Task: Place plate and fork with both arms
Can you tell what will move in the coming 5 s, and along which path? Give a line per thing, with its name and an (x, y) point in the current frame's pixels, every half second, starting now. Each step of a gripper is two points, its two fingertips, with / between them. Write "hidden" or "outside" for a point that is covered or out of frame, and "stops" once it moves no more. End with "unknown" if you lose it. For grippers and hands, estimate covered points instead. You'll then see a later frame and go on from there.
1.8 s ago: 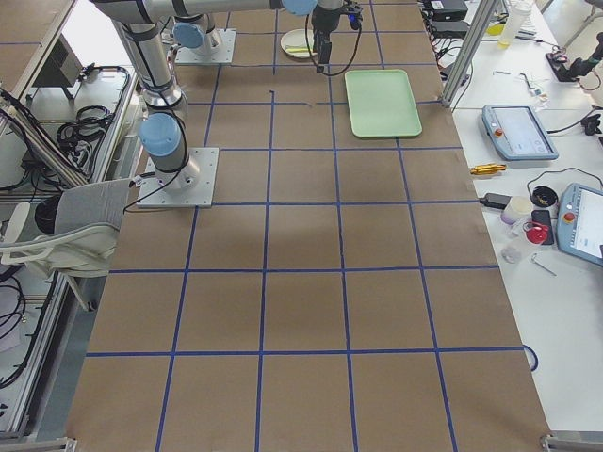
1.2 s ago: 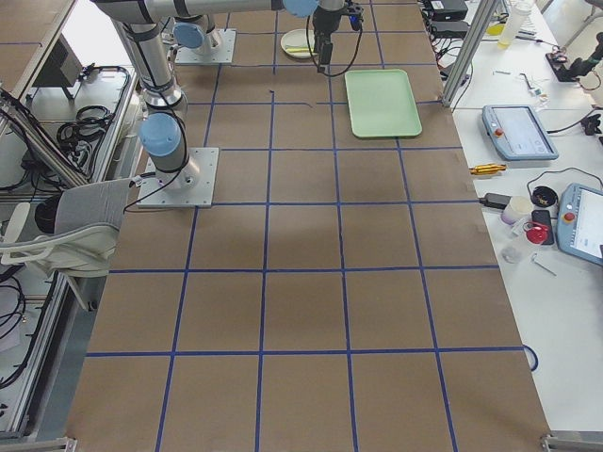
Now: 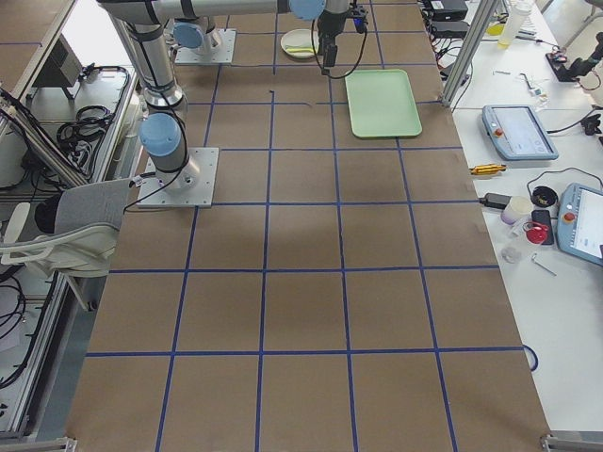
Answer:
white round plate: (301, 43) (301, 43) (301, 43) (301, 43) (301, 43) (302, 43) (302, 42) (302, 41) (318, 40) (338, 40) (354, 51)
yellow plastic fork: (302, 50) (302, 50) (302, 50) (302, 50) (302, 50) (302, 50) (302, 49) (302, 47) (318, 46) (338, 46) (354, 57)
robot's left gripper: outside/(317, 3) outside/(317, 4) outside/(319, 0) outside (305, 5)/(306, 12) (297, 24)/(297, 28) (296, 28)/(296, 32) (299, 28)/(299, 29) (310, 20)/(310, 20) (325, 21)/(325, 21) (353, 40)/(353, 40)
robot's right gripper: (321, 56)/(324, 74) (322, 57)/(325, 75) (325, 60)/(329, 78) (328, 64)/(332, 82) stops

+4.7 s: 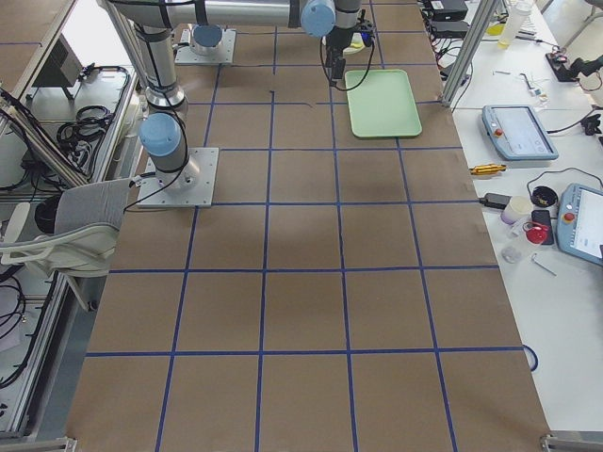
white round plate: (345, 40) (360, 59) (375, 77) (382, 89) (381, 93) (380, 98) stops
yellow plastic fork: (345, 45) (360, 65) (374, 85) (381, 96) (381, 101) (380, 105) stops
pale green spoon: hidden hidden (380, 89) (379, 92) (378, 96) (377, 101) stops
robot's left gripper: (336, 26)/(336, 26) (362, 50)/(362, 50) (372, 69)/(372, 69) (372, 76)/(372, 77) (370, 80)/(371, 80) (371, 81)/(373, 82) (367, 50)/(372, 57) (349, 17)/(351, 28) (342, 13)/(344, 25) (339, 11)/(341, 22) (336, 13)/(338, 25)
robot's right gripper: (328, 68)/(332, 86) (328, 68)/(332, 86) (327, 69)/(330, 88) (327, 70)/(330, 88) (327, 70)/(330, 88) (328, 70)/(331, 88) (350, 77)/(354, 94) (374, 82)/(378, 98) (382, 90)/(384, 100) (381, 96)/(383, 106) (379, 100)/(380, 109)

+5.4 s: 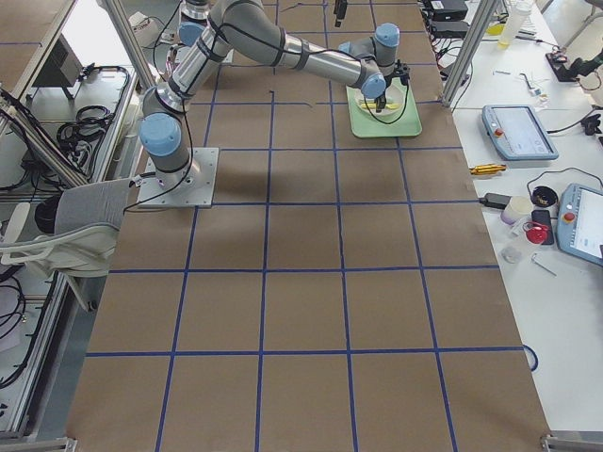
yellow plastic fork: (380, 106) (380, 106) (380, 106) (380, 105) (381, 106) (385, 115) (386, 122) stops
robot's left gripper: (336, 13)/(337, 25) (335, 14)/(337, 26) (335, 14)/(337, 26) (335, 14)/(337, 26) (335, 14)/(337, 26) (336, 14)/(337, 25) (335, 14)/(337, 26) (336, 13)/(337, 25) (334, 5)/(336, 18) outside/(326, 11) (318, 2)/(318, 16)
robot's right gripper: (377, 102)/(378, 111) (375, 105)/(377, 114) (375, 106)/(376, 113) (376, 108)/(376, 110) (379, 100)/(379, 103) (385, 116)/(385, 118) (382, 123)/(383, 125) (383, 112)/(385, 124) (372, 90)/(376, 108) (347, 73)/(351, 91) (337, 65)/(340, 83)

